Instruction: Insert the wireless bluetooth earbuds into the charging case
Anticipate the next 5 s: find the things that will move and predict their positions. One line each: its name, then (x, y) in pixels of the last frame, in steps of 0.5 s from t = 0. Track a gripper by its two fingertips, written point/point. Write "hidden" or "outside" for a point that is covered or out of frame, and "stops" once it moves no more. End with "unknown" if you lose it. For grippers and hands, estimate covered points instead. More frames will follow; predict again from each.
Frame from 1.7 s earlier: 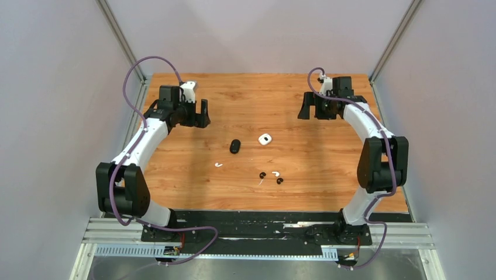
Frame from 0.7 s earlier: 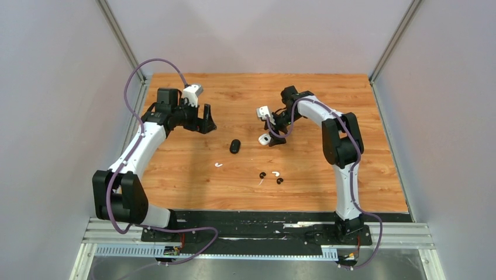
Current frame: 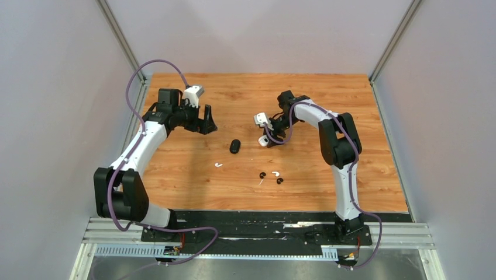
white charging case: (264, 140) (263, 107) (260, 89) (255, 82) (254, 81) (256, 82) (255, 91) (253, 98) (252, 102) (253, 102) (252, 97)
robot's left gripper: (201, 124)/(216, 128) (214, 101)/(227, 103) (247, 81)/(254, 90) (250, 82)/(254, 89) (252, 80)/(255, 84) (253, 81)/(254, 84) (252, 90)/(253, 93) (249, 99)/(249, 103) (249, 101)/(249, 105) (249, 102)/(250, 106) (249, 97)/(250, 100)
robot's right gripper: (268, 147)/(264, 137) (267, 131)/(268, 123) (258, 84)/(263, 75) (255, 85)/(260, 75) (253, 86)/(258, 76) (253, 86)/(258, 76) (263, 92)/(272, 70) (260, 110)/(262, 97) (257, 103)/(259, 92) (259, 92)/(264, 84) (263, 95)/(266, 83)

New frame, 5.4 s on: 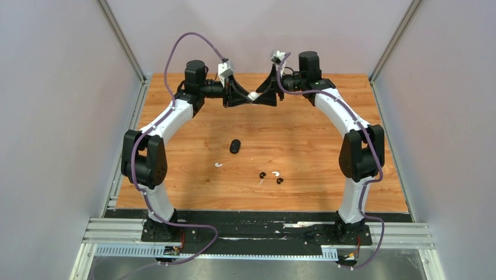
white charging case: (253, 96) (253, 94) (255, 96) (256, 93) (258, 100) (261, 107) (256, 110) (252, 111) stops
robot's left gripper: (252, 98)/(253, 101) (252, 96)/(252, 100) (253, 98)/(253, 102) (254, 95)/(255, 99) (253, 95)/(254, 99) (243, 90)/(247, 96) (248, 93)/(251, 96) (250, 99)/(253, 100) (251, 102)/(253, 103) stops
robot's right gripper: (256, 100)/(257, 91) (256, 96)/(258, 89) (261, 91)/(263, 85) (261, 92)/(262, 89) (260, 92)/(261, 91) (266, 100)/(266, 99) (261, 105)/(261, 104) (257, 105)/(257, 104) stops

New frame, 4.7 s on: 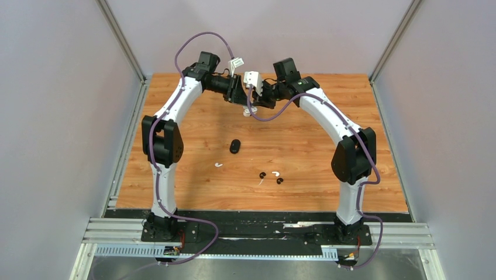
white charging case: (250, 111) (250, 110) (249, 108) (247, 106) (244, 115) (240, 115) (234, 117) (230, 120) stops
robot's left gripper: (250, 104)/(252, 105) (251, 105)/(251, 105) (250, 103)/(250, 103) (247, 101)/(247, 101) (243, 110)/(243, 110) (238, 110)/(238, 110) (231, 111)/(231, 111) (227, 116)/(227, 116) stops
robot's right gripper: (254, 104)/(254, 103) (254, 104)/(254, 103) (261, 101)/(263, 95) (269, 104)/(272, 98) (277, 144)/(278, 138) (282, 169)/(281, 163) (271, 161)/(270, 155) (276, 171)/(273, 162) (277, 177)/(273, 168) stops

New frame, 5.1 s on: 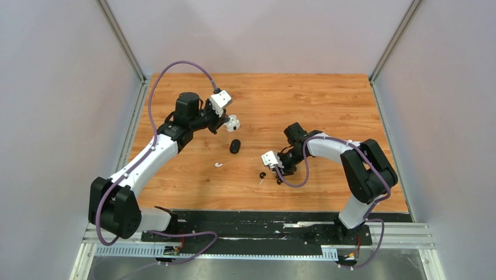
robot's right gripper: (276, 178)/(273, 172) (276, 176)/(274, 167) (278, 168)/(280, 162) (277, 174)/(280, 168) (276, 175)/(279, 168) (277, 173)/(280, 167) (278, 171)/(279, 167) stops

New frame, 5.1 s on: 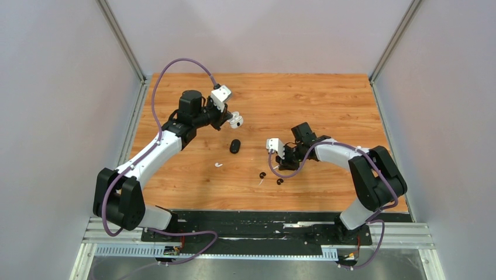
white charging case: (236, 120) (243, 131) (254, 138) (247, 135) (234, 135) (231, 136) (234, 132) stops
white earbud: (277, 167) hidden hidden (290, 166) hidden hidden (296, 164) (296, 164) (296, 164) hidden hidden
robot's left gripper: (232, 115)/(232, 115) (240, 127)/(240, 127) (254, 132)/(254, 132) (245, 130)/(245, 130) (229, 129)/(229, 129) (226, 132)/(226, 132) (231, 127)/(231, 127) stops
robot's right gripper: (280, 169)/(280, 167) (287, 141)/(287, 139) (282, 121)/(281, 118) (280, 137)/(280, 135) (304, 175)/(303, 174) (300, 159)/(299, 153) (296, 156)/(300, 150) (298, 172)/(300, 163) (297, 167)/(299, 160) (296, 161)/(297, 157) (297, 156)/(297, 154)

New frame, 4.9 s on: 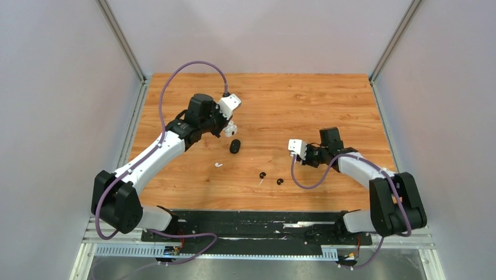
white charging case: (230, 129) (240, 128) (249, 125) (254, 120) (253, 121) stops
white earbud: hidden hidden (271, 111) (261, 110) (261, 111) (260, 114) (259, 116) (258, 117) (257, 118) (258, 115) (261, 111)
robot's left gripper: (227, 124)/(227, 124) (244, 116)/(244, 116) (245, 120)/(245, 120) (252, 115)/(252, 115) (249, 116)/(249, 116) stops
robot's right gripper: (297, 159)/(298, 157) (286, 117)/(286, 115) (275, 111)/(275, 109) (263, 111)/(264, 109) (263, 112)/(263, 111) (262, 115)/(262, 113) (261, 117)/(261, 116) (261, 119)/(260, 118) (260, 120)/(259, 119) (262, 115)/(261, 114) (263, 112)/(262, 111)

